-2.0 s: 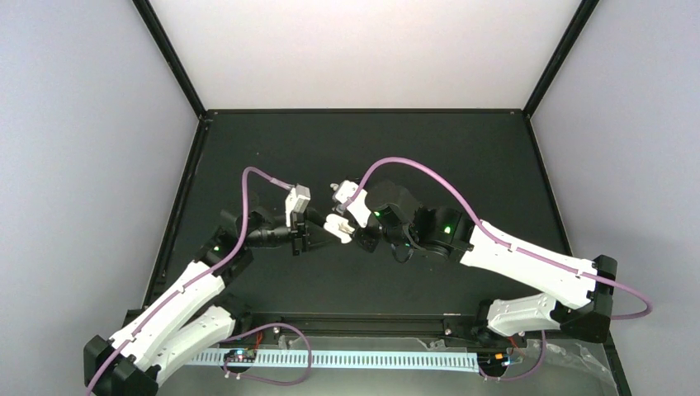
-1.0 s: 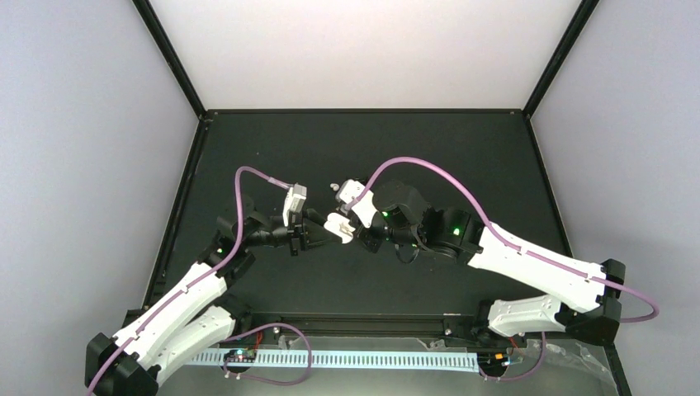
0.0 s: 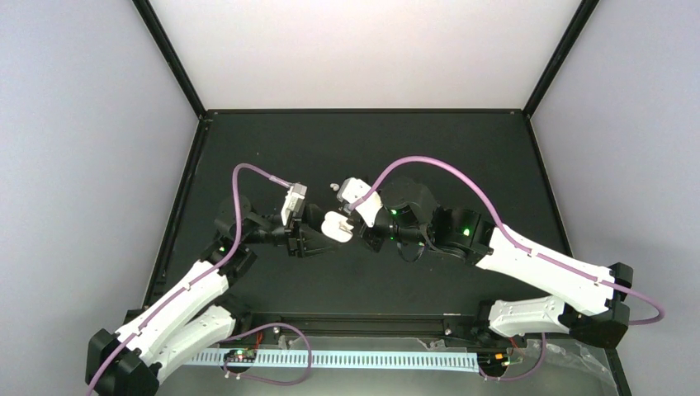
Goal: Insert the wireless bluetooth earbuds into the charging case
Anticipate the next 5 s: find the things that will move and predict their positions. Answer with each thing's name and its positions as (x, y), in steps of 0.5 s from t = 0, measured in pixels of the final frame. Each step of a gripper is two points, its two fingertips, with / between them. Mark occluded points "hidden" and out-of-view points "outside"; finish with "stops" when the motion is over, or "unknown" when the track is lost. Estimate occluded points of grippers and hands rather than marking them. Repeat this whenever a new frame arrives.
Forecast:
white charging case: (337, 228) (340, 222) (340, 221) (339, 221) (329, 229) (310, 236) (297, 243) stops
left gripper: (332, 221)/(338, 245) (334, 216)/(333, 240) (334, 216)/(332, 237) (334, 216)/(332, 235) (325, 224)/(330, 240) (309, 233)/(314, 249) (297, 240)/(303, 256) stops
right gripper: (349, 223)/(351, 231) (352, 220)/(353, 228) (352, 220)/(353, 228) (351, 220)/(353, 228) (346, 217)/(348, 224) (342, 199)/(342, 208) (334, 184)/(334, 193) stops

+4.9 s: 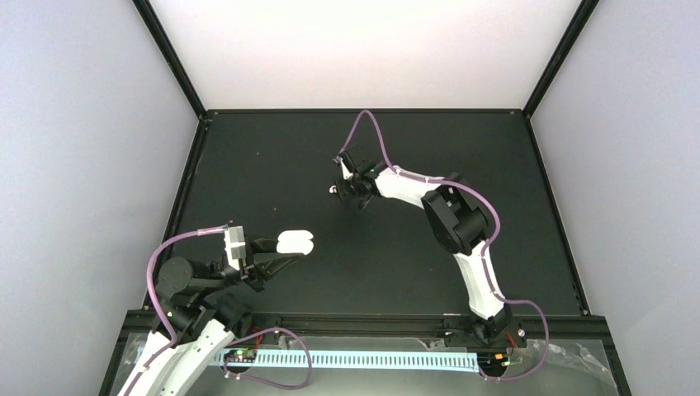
white charging case: (295, 242) (295, 242) (295, 242) (294, 243) (293, 243) (293, 244) (292, 250) (290, 254) (289, 255) (292, 253) (301, 247)
white earbud: (332, 189) (333, 189) (334, 188) (334, 188) (334, 191) (347, 214) hidden hidden (358, 257) hidden hidden
left gripper: (295, 240)/(302, 256) (295, 240)/(302, 256) (295, 240)/(302, 256) (294, 240)/(301, 257) (294, 241)/(301, 257) (293, 241)/(300, 258) (292, 247)/(299, 262) (290, 252)/(297, 267) (289, 253)/(296, 268) (292, 251)/(299, 266) (301, 245)/(307, 259)
right gripper: (335, 187)/(339, 196) (330, 186)/(338, 191) (328, 185)/(338, 188) (329, 187)/(338, 188) (331, 189)/(338, 192) (344, 212)/(351, 215) (356, 249)/(362, 253) (358, 259)/(365, 263) (355, 254)/(363, 257) (361, 254)/(367, 258) (365, 254)/(370, 259)

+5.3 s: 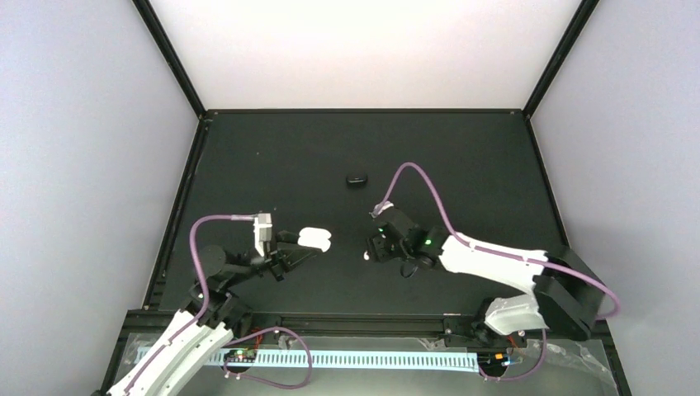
white charging case: (315, 238) (336, 215) (337, 198) (340, 203) (342, 208) (343, 211) (329, 205) (314, 203) (310, 208) (306, 213) (305, 216)
white earbud: (366, 256) (355, 244) (349, 234) (347, 232) (355, 236) (375, 246) (382, 246) (382, 246) hidden hidden hidden
left gripper: (314, 236)/(319, 251) (333, 215)/(341, 226) (334, 199)/(343, 207) (336, 204)/(347, 211) (339, 209)/(349, 215) (340, 212)/(350, 217) (327, 207)/(338, 213) (312, 206)/(324, 211) (308, 210)/(320, 216) (304, 215)/(316, 221) (303, 218)/(315, 224)
right gripper: (368, 252)/(370, 259) (357, 239)/(358, 246) (351, 230)/(352, 236) (350, 225)/(351, 233) (352, 219)/(352, 229) (357, 212)/(357, 224) (374, 221)/(376, 232) (391, 233)/(392, 241) (389, 234)/(391, 242) (388, 236)/(390, 243) (393, 236)/(396, 243)

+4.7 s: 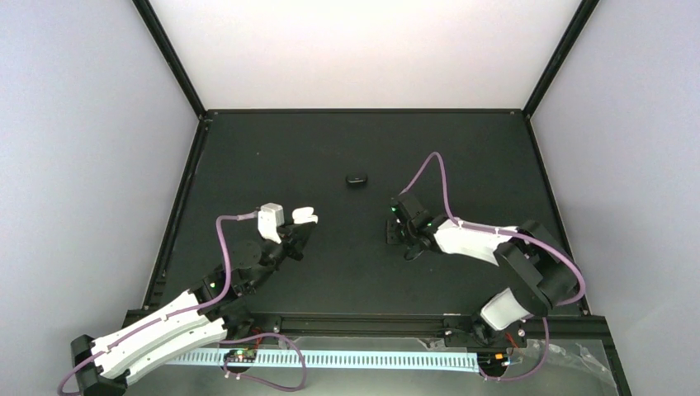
white earbud: hidden (401, 241) hidden hidden hidden hidden (419, 229) (419, 229) (416, 230) (413, 232) (405, 230)
right gripper: (387, 236)/(389, 244) (397, 236)/(401, 242) (394, 238)/(398, 244) (387, 241)/(391, 248) (397, 235)/(400, 241) (408, 230)/(410, 236) (415, 225)/(419, 231) (417, 224)/(421, 230) (415, 226)/(419, 232) (413, 228)/(416, 235) (406, 227)/(408, 234)

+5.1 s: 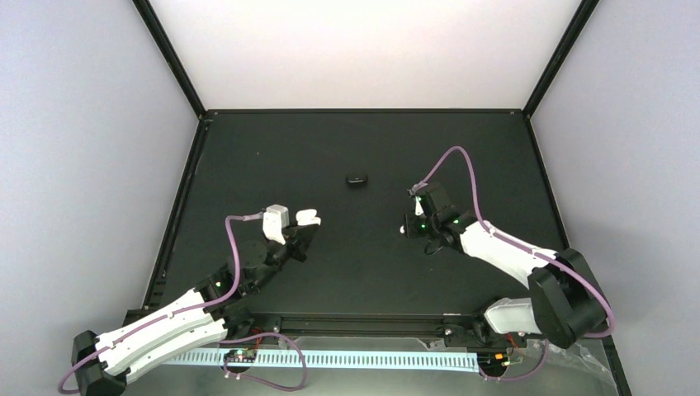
white charging case: (308, 218) (312, 222) (311, 224) (309, 226) (307, 228) (306, 228) (306, 228) (307, 228) (323, 241) (348, 260) (357, 264)
white earbud: (402, 230) (370, 245) (365, 244) (364, 245) (364, 245) (364, 245) hidden hidden hidden (394, 261) (388, 269)
left gripper: (306, 219)/(318, 225) (310, 223)/(321, 229) (309, 225)/(320, 232) (307, 227)/(319, 234) (305, 229)/(317, 235) (304, 229)/(316, 235) (304, 229)/(316, 235) (305, 229)/(317, 236) (320, 240)/(329, 251) (344, 256)/(349, 272) (352, 258)/(357, 276)
right gripper: (404, 226)/(406, 234) (384, 236)/(387, 245) (371, 239)/(378, 246) (357, 243)/(368, 247) (356, 245)/(368, 247) (358, 245)/(367, 247) (362, 245)/(367, 248) (367, 243)/(372, 246) (384, 245)/(387, 249) (397, 258)/(398, 263) (390, 265)/(391, 269)

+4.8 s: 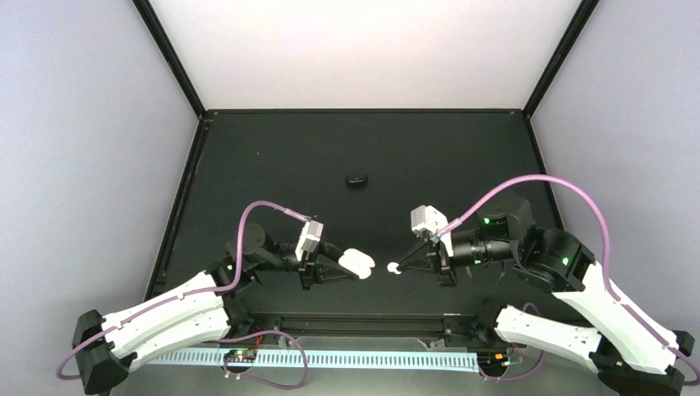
white charging case: (357, 264) (357, 264) (356, 263) (354, 261) (352, 258) (348, 255) (346, 253) (343, 256) (339, 259) stops
white earbud: (394, 268) (379, 269) (369, 270) (364, 268) (361, 265) (357, 259) hidden hidden hidden hidden hidden
left gripper: (352, 258)/(357, 276) (353, 258)/(357, 276) (352, 258)/(357, 276) (350, 257)/(355, 275) (348, 253)/(354, 272) (345, 250)/(351, 269) (343, 248)/(349, 267) (339, 249)/(346, 269) (336, 251)/(342, 272) stops
right gripper: (397, 265)/(398, 269) (381, 265)/(382, 270) (370, 264)/(371, 270) (364, 263)/(365, 267) (361, 260)/(362, 265) (362, 248)/(360, 261) (381, 223)/(373, 251) (375, 220)/(366, 250) (363, 222)/(355, 250) (358, 222)/(348, 253) (353, 223)/(342, 259)

